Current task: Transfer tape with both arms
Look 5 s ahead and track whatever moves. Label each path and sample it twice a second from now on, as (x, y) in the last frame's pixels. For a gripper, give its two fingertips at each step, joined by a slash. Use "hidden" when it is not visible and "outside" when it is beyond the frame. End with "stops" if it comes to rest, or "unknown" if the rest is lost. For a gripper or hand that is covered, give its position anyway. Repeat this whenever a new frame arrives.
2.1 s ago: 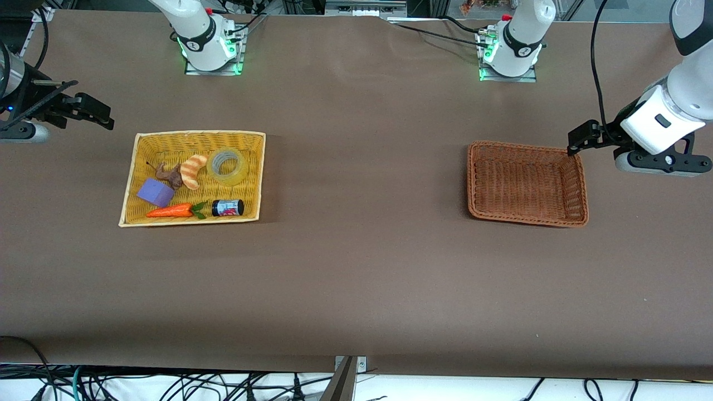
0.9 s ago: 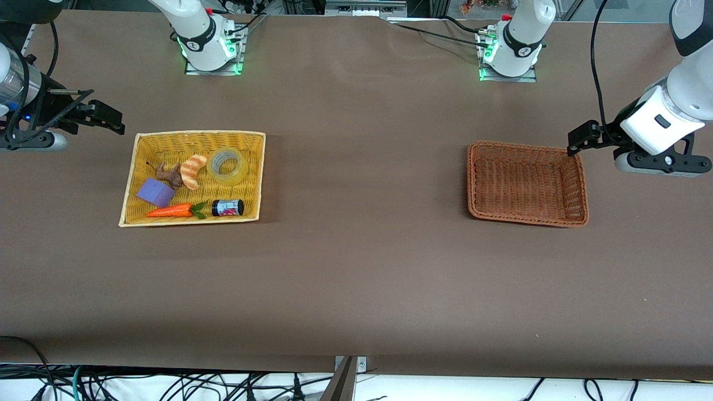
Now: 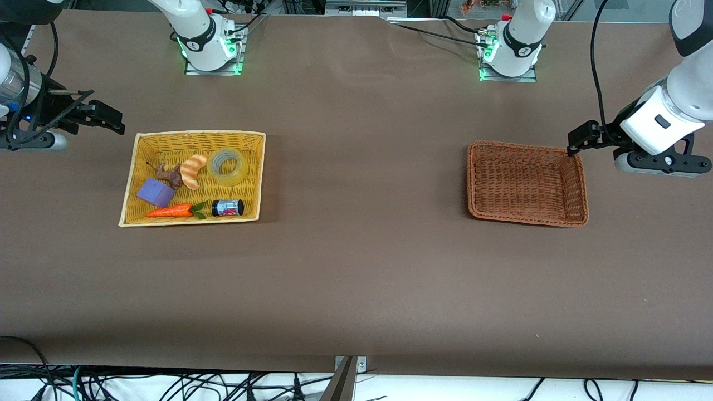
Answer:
yellow tape roll: (227, 166) (227, 166) (227, 166) (227, 166) (227, 166) (227, 167) (225, 168) (256, 159) (332, 161) (387, 173) (396, 176)
robot's left gripper: (570, 151)/(613, 155) (570, 151)/(613, 155) (570, 151)/(612, 155) (570, 152)/(612, 155) (570, 152)/(613, 155) (571, 152)/(614, 156) (571, 152)/(614, 156) (572, 152)/(614, 156) (573, 152)/(617, 156) (568, 158)/(610, 162) (540, 182)/(577, 186)
robot's right gripper: (79, 130)/(121, 130) (79, 130)/(121, 130) (125, 144)/(163, 137) (182, 175)/(212, 159) (199, 183)/(223, 166) (210, 182)/(222, 173) (208, 181)/(214, 177) (211, 165)/(218, 161) (315, 168)/(322, 167) (376, 174)/(383, 173) (349, 177)/(376, 177)

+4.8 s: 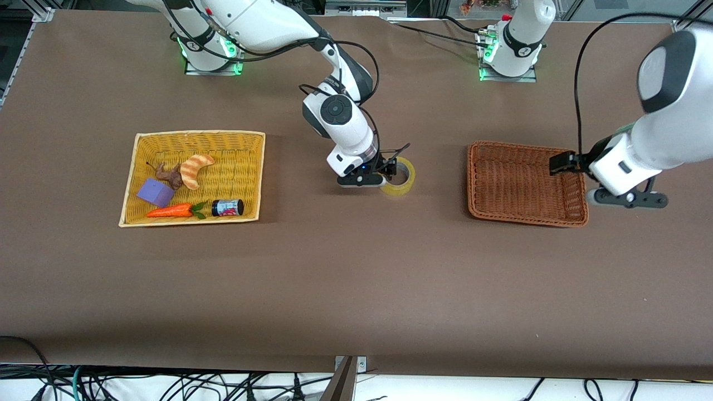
yellow tape roll: (396, 176) (396, 176) (396, 176) (396, 176) (396, 176) (396, 176) (442, 175) (498, 174) (538, 173) (530, 176) (522, 179)
robot's left gripper: (553, 170)/(592, 173) (505, 197)/(539, 199) (429, 195)/(460, 195) (403, 177)/(432, 175) (397, 176)/(425, 173) (398, 178)/(418, 177) (407, 182)/(413, 182) (479, 175)/(488, 175) (551, 181)/(559, 183) (529, 182)/(536, 185) (523, 188)/(530, 190)
robot's right gripper: (371, 178)/(389, 177) (298, 172)/(331, 173) (177, 174)/(216, 173) (78, 136)/(123, 137) stops

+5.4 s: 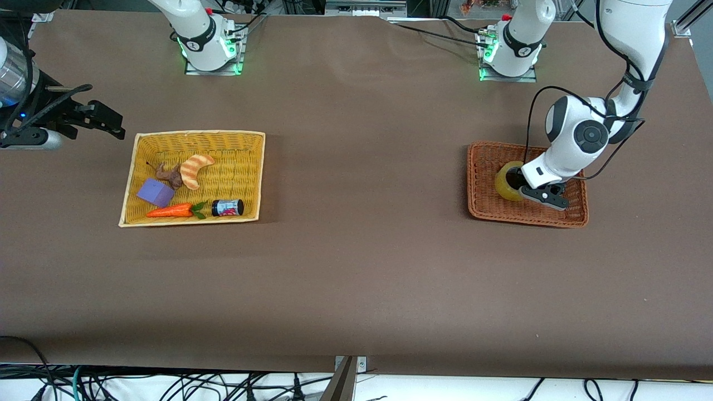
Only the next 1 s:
robot's left gripper: (522, 189)/(534, 194) (533, 187)/(561, 196) (564, 175)/(602, 179)

